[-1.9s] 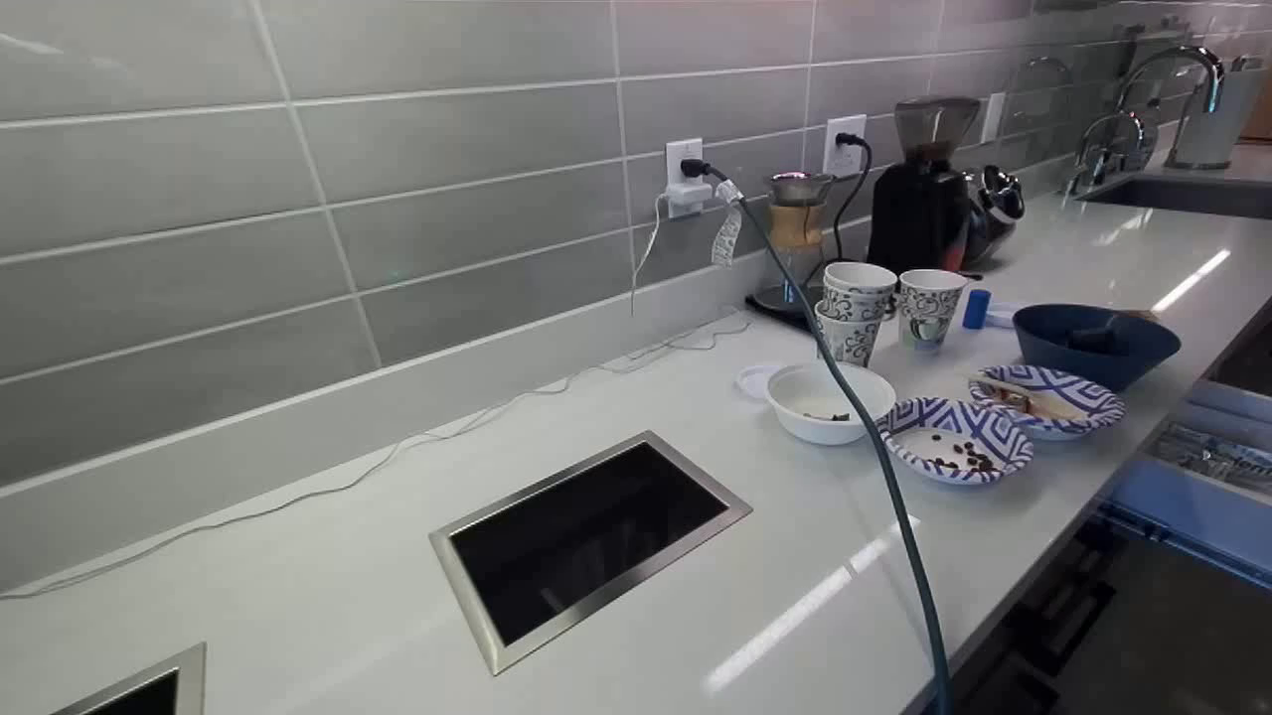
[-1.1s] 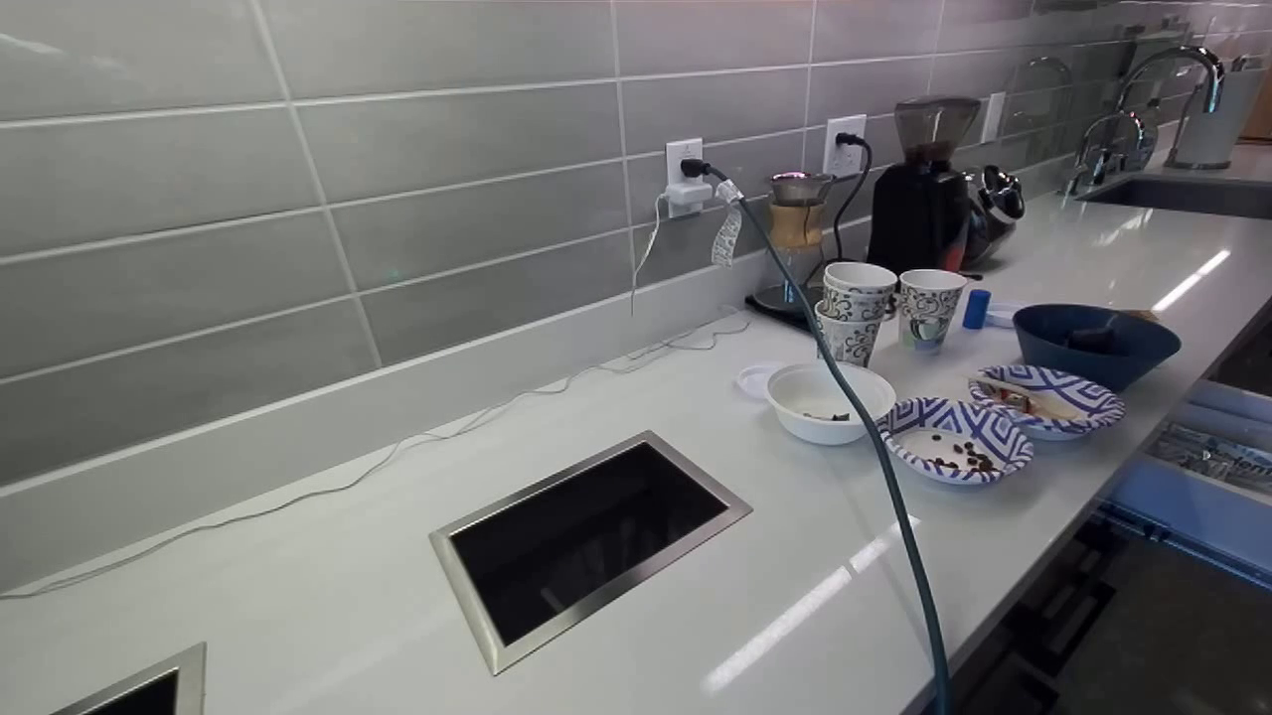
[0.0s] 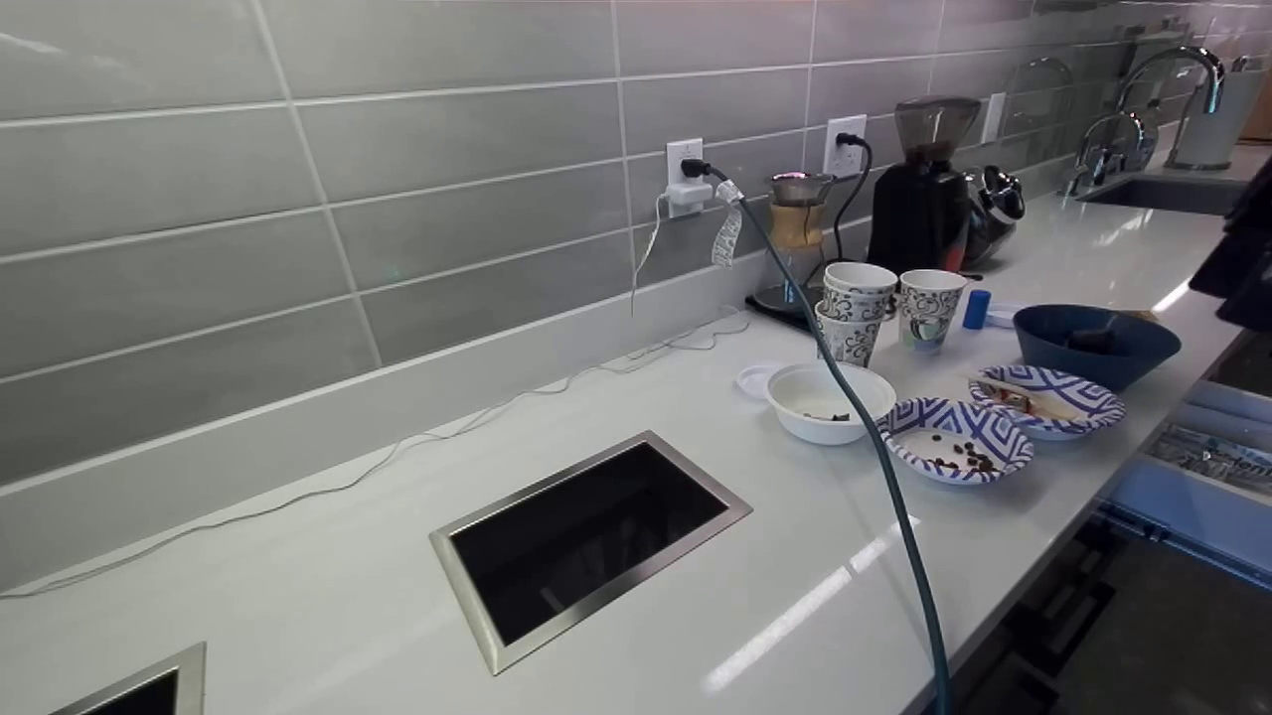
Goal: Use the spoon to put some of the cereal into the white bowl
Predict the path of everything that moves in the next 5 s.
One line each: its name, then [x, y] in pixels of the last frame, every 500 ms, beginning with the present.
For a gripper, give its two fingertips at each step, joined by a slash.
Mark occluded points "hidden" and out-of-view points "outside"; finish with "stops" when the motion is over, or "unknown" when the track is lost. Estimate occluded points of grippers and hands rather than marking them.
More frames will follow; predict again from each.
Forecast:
gripper: [1207, 295]/[1238, 326] [1080, 259]/[1118, 308] [1065, 255]/[1103, 305] [1067, 275]/[1107, 326] [1050, 316]/[1097, 364] [1030, 318]/[1066, 368] [1024, 344]/[1042, 382] [1014, 353]/[1027, 389] [1009, 372]/[1017, 401] [1005, 375]/[1011, 400] [997, 378]/[1002, 396]

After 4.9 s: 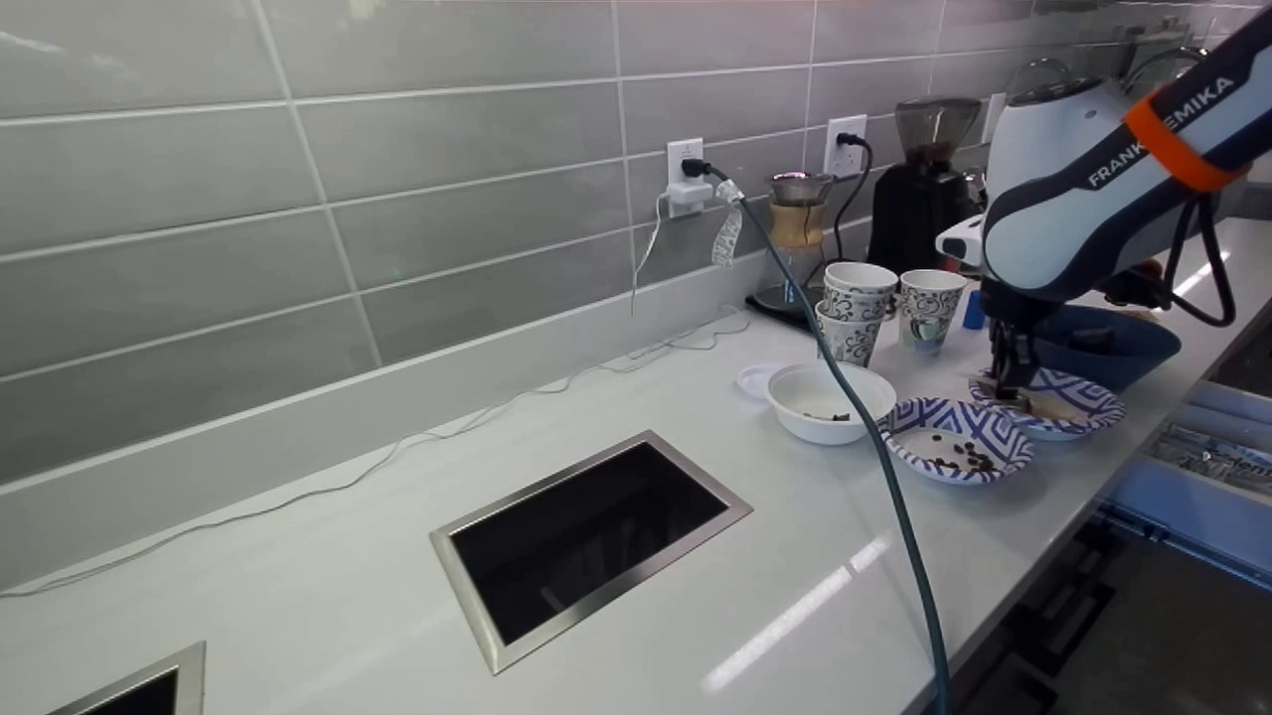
cream plastic spoon: [1039, 401] [1034, 395] [1009, 357] [955, 342] [927, 339] [924, 363] [919, 391] [909, 404] [906, 408] [912, 413] [918, 417]
gripper: [998, 377]/[1003, 396] [1001, 384]/[1002, 391] [985, 345]/[986, 351] [915, 328]/[914, 333] [910, 327]/[909, 332] [907, 349]/[904, 354] [904, 383]/[900, 387] [895, 393]/[890, 397] [891, 395]/[885, 399] [901, 398]/[895, 402] [906, 404]/[900, 408]

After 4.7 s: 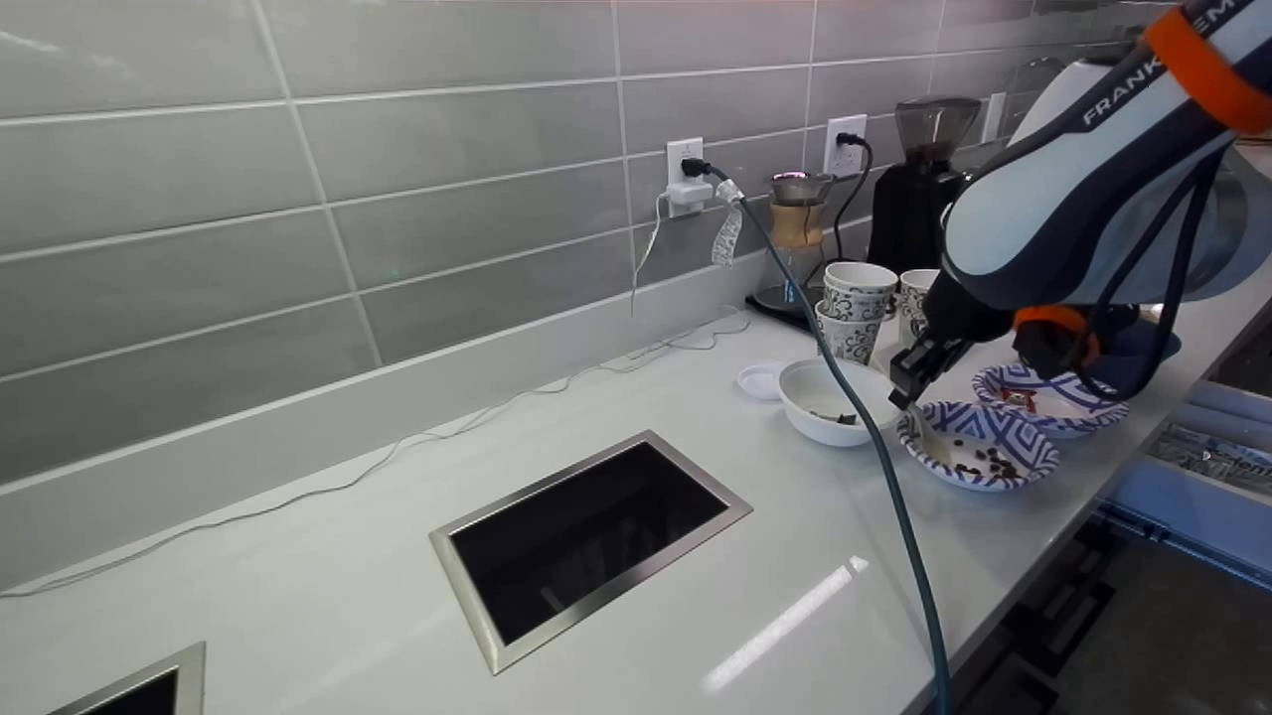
cream plastic spoon: [914, 415] [922, 419] [930, 422] [936, 425] [937, 424] [948, 428] [960, 426] [971, 429] [982, 437] stops
blue patterned paper bowl with dark cereal: [978, 445] [981, 448] [985, 451] [989, 453] [993, 455] [1001, 456] stops
white bowl: [843, 401] [848, 403] [854, 404] [859, 405] [859, 405] stops
gripper: [902, 400]/[896, 404] [911, 405]/[904, 409] [916, 403]/[909, 407] [921, 409]/[914, 413] [920, 406]/[913, 410] [931, 409]/[924, 413] [941, 400]/[934, 404] [957, 418]/[950, 422] [965, 416]/[957, 420] stops

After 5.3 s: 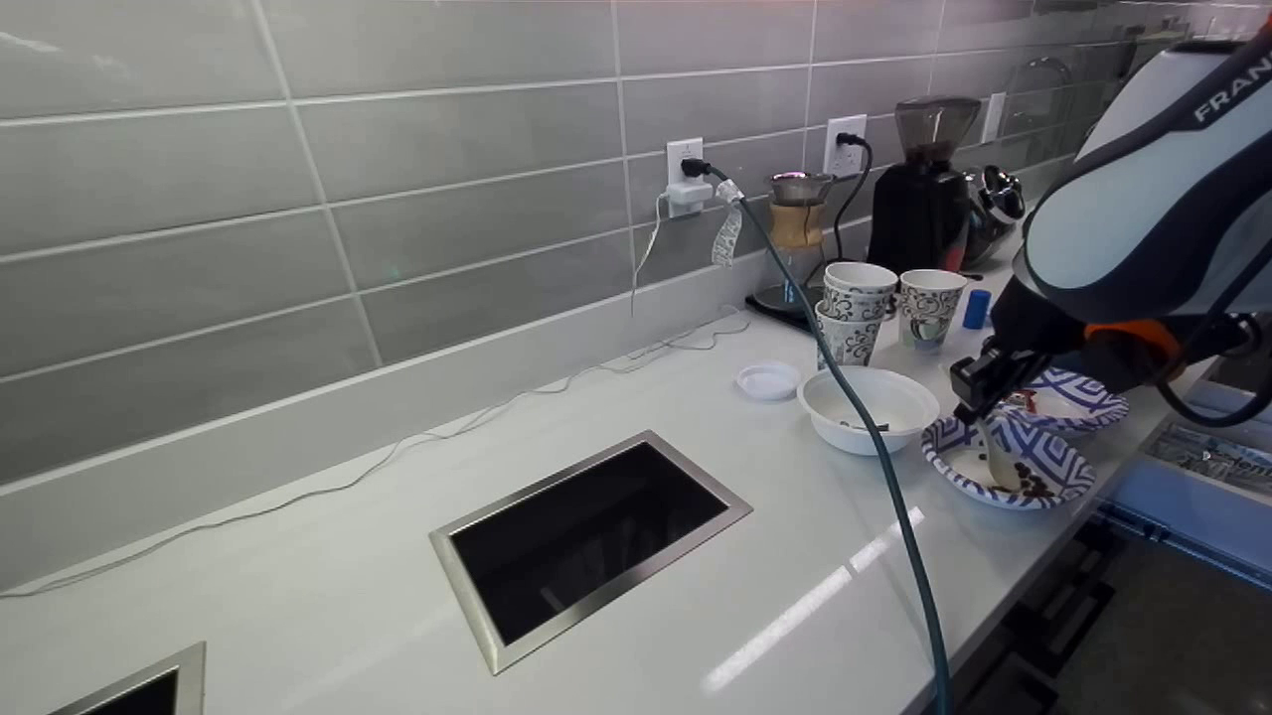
cream plastic spoon: [986, 439] [998, 455] [1009, 463] [1016, 462] [1009, 464] [1003, 460] [1008, 445] [1032, 411] [1035, 380] [985, 373] [934, 366]
gripper: [970, 416]/[962, 419] [980, 434]/[972, 437] [991, 446]/[982, 450] [999, 444]/[991, 447] [995, 450]/[986, 453] [985, 452]/[976, 454] [986, 436]/[977, 438] [1016, 400]/[1007, 401] [1023, 358]/[1014, 360] [1026, 359]/[1017, 362] [938, 350]/[930, 353]

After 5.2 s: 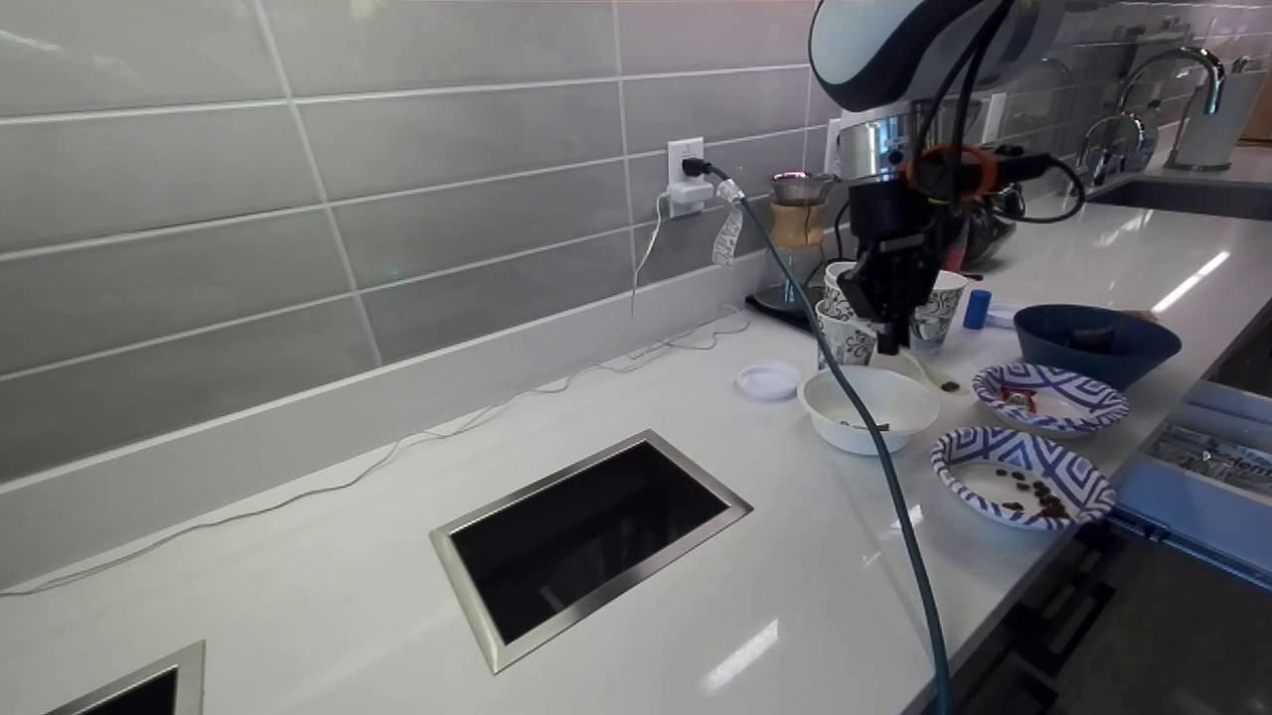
cream plastic spoon: [914, 363] [868, 346] [838, 330] [830, 317] [840, 310] [839, 307] [837, 303] [844, 302] [906, 308] [991, 327] [1004, 366]
gripper: [898, 350]/[891, 353] [845, 337]/[837, 340] [820, 312]/[813, 314] [814, 295]/[806, 297] [843, 289]/[835, 290] [830, 294]/[822, 295] [839, 288]/[831, 288] [833, 284]/[826, 283] [905, 289]/[897, 289] [985, 321]/[975, 321] [996, 355]/[985, 356]

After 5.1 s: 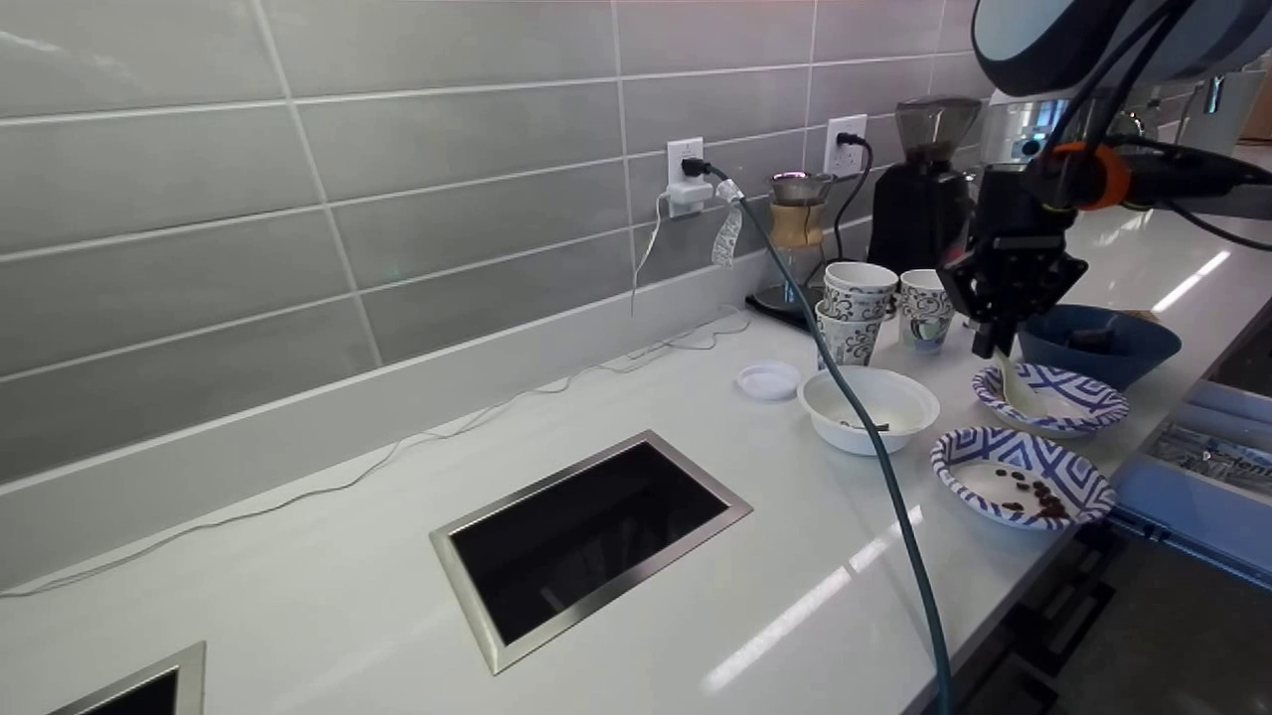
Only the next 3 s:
cream plastic spoon: [1006, 371] [1034, 412] [1043, 456] [1034, 471] [1023, 473] stops
gripper: [997, 355]/[985, 356] [1022, 384]/[1009, 385] [1038, 437]/[1024, 437] [1039, 452]/[1024, 452] [1024, 458]/[1010, 457] [1047, 421]/[986, 420] [1091, 278]/[1002, 289]

